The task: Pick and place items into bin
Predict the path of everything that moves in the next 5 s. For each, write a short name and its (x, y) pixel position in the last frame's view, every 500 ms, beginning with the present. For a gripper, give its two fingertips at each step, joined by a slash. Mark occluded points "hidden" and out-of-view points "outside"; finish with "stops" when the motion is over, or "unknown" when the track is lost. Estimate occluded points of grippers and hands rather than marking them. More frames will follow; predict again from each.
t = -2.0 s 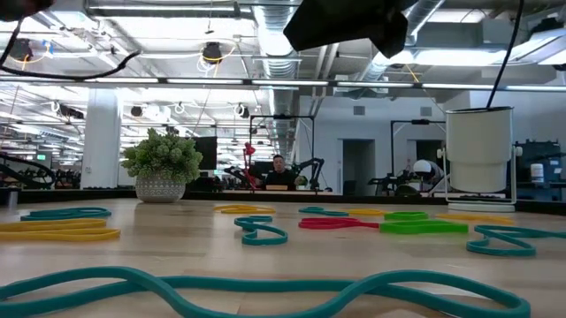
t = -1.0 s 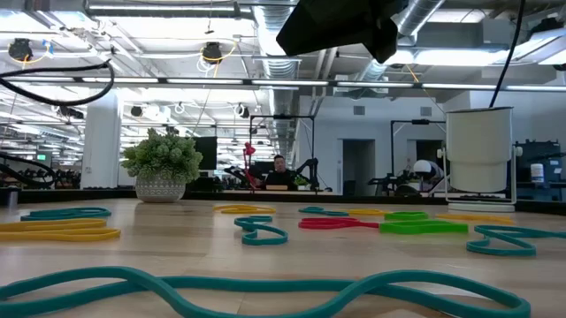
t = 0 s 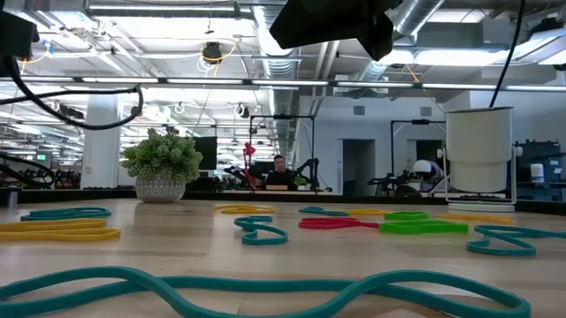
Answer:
red rubber band: (336, 223) (336, 223) (336, 223) (336, 223) (336, 223) (336, 223) (336, 223) (336, 223) (336, 223) (335, 220) (326, 211)
robot's left gripper: outside (31, 5)/outside outside outside (136, 39)/(136, 33) (132, 51)/(131, 45) (131, 52)/(131, 46) (132, 52)/(131, 45) stops
robot's right gripper: (273, 38)/(278, 45) (273, 38)/(277, 44) outside (372, 41)/(373, 46) (327, 190)/(330, 192) (327, 208)/(331, 210) (336, 213)/(340, 214) (336, 213)/(340, 214) (336, 212)/(339, 213) (340, 227)/(344, 227) (330, 233)/(334, 233)

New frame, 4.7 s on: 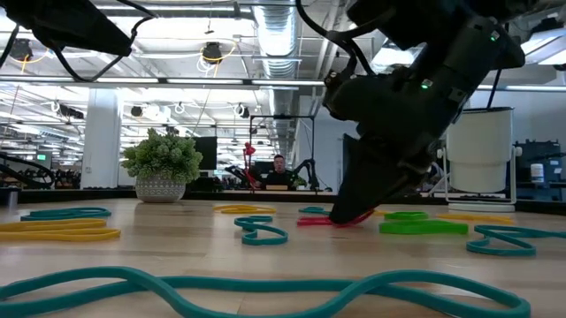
red rubber band: (335, 219) (321, 206) (306, 193) (272, 170) (232, 144) (198, 123) (184, 126) (169, 138) (109, 98) hidden hidden
robot's left gripper: (132, 52)/(131, 45) (133, 49)/(133, 41) (132, 47)/(130, 38) (189, 54)/(190, 48) (204, 72)/(205, 67) (207, 75)/(208, 70) (207, 76)/(207, 74) (198, 86)/(198, 86) (138, 0)/(138, 0) outside outside
robot's right gripper: (337, 241)/(341, 241) (335, 235)/(335, 235) (276, 168)/(276, 168) (218, 73)/(218, 73) (216, 75)/(216, 75) (193, 38)/(193, 38) (199, 52)/(199, 52) (205, 63)/(209, 67) (273, 107)/(276, 111) (286, 96)/(288, 102) (285, 96)/(287, 103)

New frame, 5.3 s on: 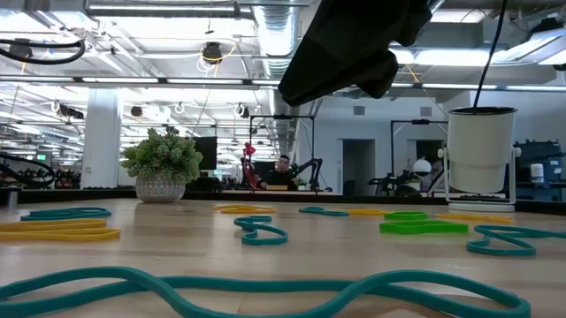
robot's left gripper: outside outside outside outside outside (140, 25)/(140, 18) (179, 48)/(179, 40) (226, 131)/(231, 128) (240, 163)/(245, 162) (237, 205)/(242, 205) (236, 213)/(241, 214)
robot's right gripper: (284, 97)/(287, 103) (279, 101)/(282, 107) (280, 100)/(283, 106) (329, 64)/(329, 71) outside (420, 78)/(419, 84) (381, 112)/(383, 116) (377, 141)/(379, 144) (409, 126)/(410, 128) (413, 152)/(415, 154) (419, 157)/(421, 158)

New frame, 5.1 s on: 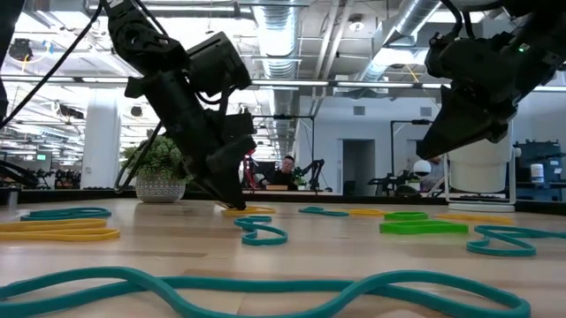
yellow rubber band: (245, 209) (203, 148) (11, 22) hidden hidden hidden hidden hidden hidden hidden hidden
gray plastic bin: hidden hidden hidden hidden hidden hidden hidden (3, 148) (4, 157) (6, 163) (6, 163)
robot's left gripper: (234, 212)/(238, 213) (215, 117)/(215, 117) outside outside outside outside outside outside outside outside outside
robot's right gripper: (418, 156)/(420, 158) (416, 154)/(418, 156) (414, 152)/(416, 154) (413, 151)/(415, 153) (409, 147)/(411, 149) stops

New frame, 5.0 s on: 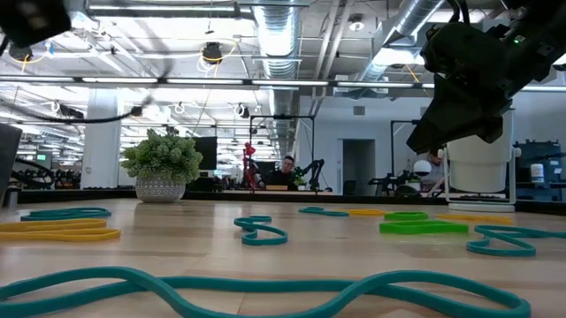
yellow rubber band: (57, 230) (57, 230) (57, 230) (57, 230) (56, 227) (46, 213) hidden hidden hidden hidden hidden
robot's left gripper: outside (94, 143)/(75, 132) (91, 220)/(72, 220) (120, 212)/(106, 211) (121, 249)/(111, 252) (103, 123)/(103, 123) outside outside outside outside outside

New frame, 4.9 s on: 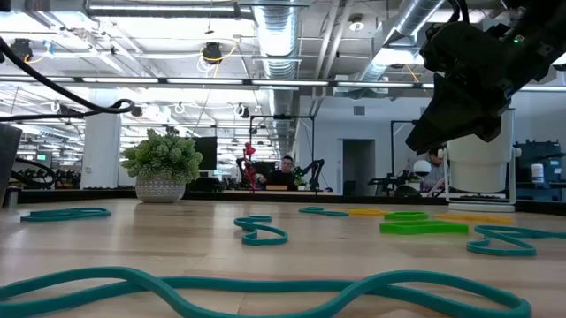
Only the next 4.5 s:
yellow rubber band: (366, 212) (366, 212) (366, 212) (366, 212) (366, 212) (366, 212) (366, 212) (366, 212) (366, 212) (295, 131)
robot's left gripper: outside outside outside (266, 48)/(267, 47) (365, 139)/(366, 138) (358, 177)/(363, 175) (338, 195)/(345, 195) (335, 212)/(342, 213) (339, 227)/(340, 228) (298, 108)/(298, 108)
robot's right gripper: (408, 146)/(410, 148) (408, 146)/(410, 148) (408, 146)/(410, 148) (407, 146)/(409, 148) (451, 165)/(452, 166) (470, 207)/(472, 206) (452, 202)/(455, 201) (431, 184)/(434, 184) (433, 185)/(436, 184) (438, 183)/(440, 183)

